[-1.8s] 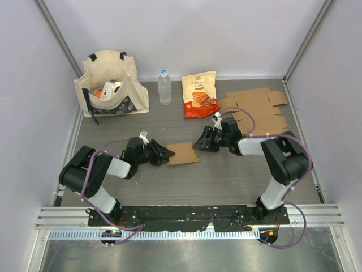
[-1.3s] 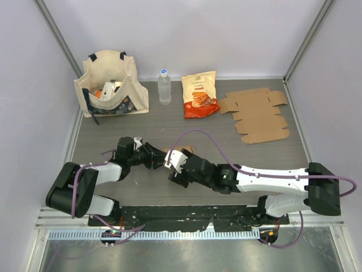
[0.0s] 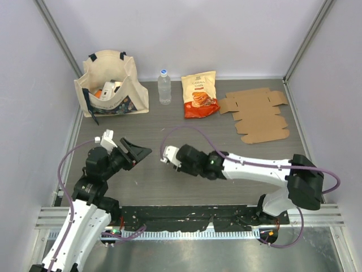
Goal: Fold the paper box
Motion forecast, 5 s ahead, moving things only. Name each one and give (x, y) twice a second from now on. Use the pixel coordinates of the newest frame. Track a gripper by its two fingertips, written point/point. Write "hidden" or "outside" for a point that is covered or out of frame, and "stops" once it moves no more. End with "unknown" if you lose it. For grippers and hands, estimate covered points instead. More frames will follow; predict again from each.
robot's left gripper: (144, 156)/(151, 149) (145, 165)/(151, 160) (158, 169)/(167, 167) (168, 152)/(174, 153) (171, 160)/(176, 163) (169, 160)/(175, 164) (172, 160)/(176, 163) stops
robot's right gripper: (188, 167)/(190, 161) (190, 175)/(192, 167) (187, 169)/(195, 154) (201, 167)/(211, 164) (203, 170)/(210, 168) (203, 168)/(208, 166) (202, 168)/(206, 166) stops

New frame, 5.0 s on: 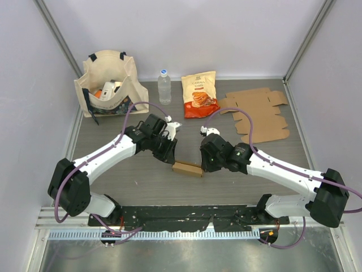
robot's left gripper: (173, 162)/(175, 163) (174, 163)/(174, 163) (176, 166)/(177, 166) (176, 166)/(177, 166) (176, 166)/(177, 166) (177, 167)/(177, 167) (177, 167)/(177, 167) (177, 167)/(177, 167) (178, 169)/(178, 169) (175, 170)/(176, 171) (179, 165)/(183, 166)
robot's right gripper: (202, 167)/(205, 167) (204, 168)/(204, 168) (205, 170)/(205, 170) (205, 165)/(209, 164) (206, 164)/(209, 162) (205, 163)/(208, 162) (206, 162)/(209, 161) (206, 160)/(207, 160) (207, 161)/(207, 161) (205, 161)/(211, 160) (207, 156)/(213, 154)

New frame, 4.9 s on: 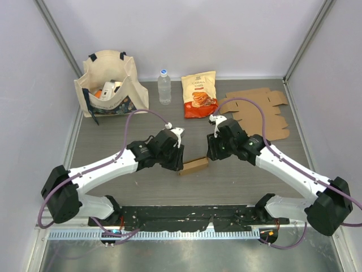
small brown paper box: (193, 166) (196, 165) (197, 165) (197, 165) (189, 165) (188, 165) (188, 165) (188, 164) (188, 163) (189, 161) (188, 160)
robot's left gripper: (178, 165)/(183, 167) (181, 164)/(184, 165) (181, 165)/(184, 166) (181, 165)/(185, 166) (173, 160)/(181, 162) (168, 162)/(175, 164) (170, 164)/(175, 165) (172, 164)/(176, 164) (173, 161)/(177, 162) (172, 161)/(178, 162) (162, 146)/(174, 147)
robot's right gripper: (208, 156)/(214, 153) (206, 158)/(211, 156) (208, 157)/(213, 155) (205, 159)/(213, 157) (198, 162)/(205, 162) (202, 157)/(207, 156) (202, 160)/(206, 158) (201, 160)/(204, 159) (200, 157)/(202, 157) (200, 158)/(209, 156) (195, 176)/(203, 176)

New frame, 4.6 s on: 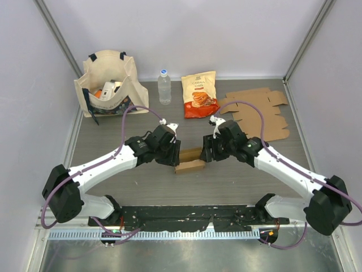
robot's left gripper: (171, 161)/(179, 163) (161, 140)/(171, 140) (182, 146)/(185, 146) (186, 156)/(189, 157) (188, 157)/(191, 157) (184, 152)/(192, 154) (180, 147)/(189, 149) (166, 145)/(176, 147) (166, 155)/(174, 157) (169, 158)/(174, 159) (172, 158)/(176, 159)
robot's right gripper: (200, 158)/(211, 156) (193, 182)/(199, 181) (193, 176)/(196, 177) (190, 169)/(193, 170) (185, 166)/(189, 166) (187, 165)/(192, 166) (187, 164)/(192, 166) (205, 151)/(212, 150) (202, 157)/(208, 155) (201, 158)/(205, 156) (201, 156)/(202, 156)

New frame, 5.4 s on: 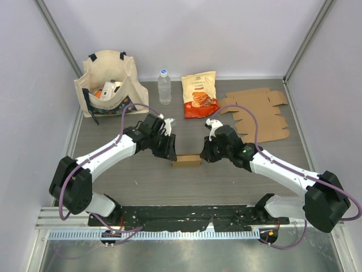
small brown paper box: (187, 160) (186, 160) (187, 161) (189, 160) (189, 158) (188, 156) (187, 154) (186, 150) (185, 147) (182, 143) (179, 139)
robot's left gripper: (172, 158)/(177, 159) (172, 157)/(174, 158) (173, 161)/(173, 161) (175, 159)/(175, 159) (176, 158)/(176, 158) (177, 158)/(177, 158) (170, 162)/(183, 165) (168, 151)/(180, 147) (170, 136)/(181, 135) (168, 144)/(178, 144) (166, 144)/(176, 144)
robot's right gripper: (201, 156)/(201, 156) (201, 156)/(202, 156) (201, 157)/(201, 157) (201, 162)/(211, 163) (195, 152)/(201, 164) (194, 151)/(196, 160) (194, 148)/(195, 155) (192, 146)/(193, 152) (189, 142)/(191, 148) (186, 137)/(187, 143) (182, 132)/(184, 138)

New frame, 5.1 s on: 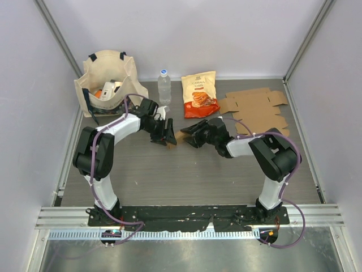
small brown paper box: (178, 138) (176, 138) (175, 138) (173, 138) (173, 138) (166, 140) (143, 143) (127, 143) (126, 141) (124, 137) (124, 137)
robot's left gripper: (167, 145)/(176, 144) (166, 144)/(175, 143) (161, 143)/(171, 138) (153, 137)/(160, 135) (155, 140)/(158, 139) (155, 143)/(157, 143) (143, 163)/(144, 162) (112, 156)/(119, 149) (147, 131)/(159, 128) (179, 141)/(189, 145) (179, 145)/(189, 150)
robot's right gripper: (182, 130)/(185, 138) (188, 127)/(190, 134) (187, 133)/(188, 136) (187, 135)/(191, 139) (184, 154)/(184, 154) (175, 150)/(176, 150) (155, 144)/(155, 144) (140, 140)/(142, 140) (264, 100)/(278, 109) (275, 99)/(281, 110) (274, 90)/(276, 97)

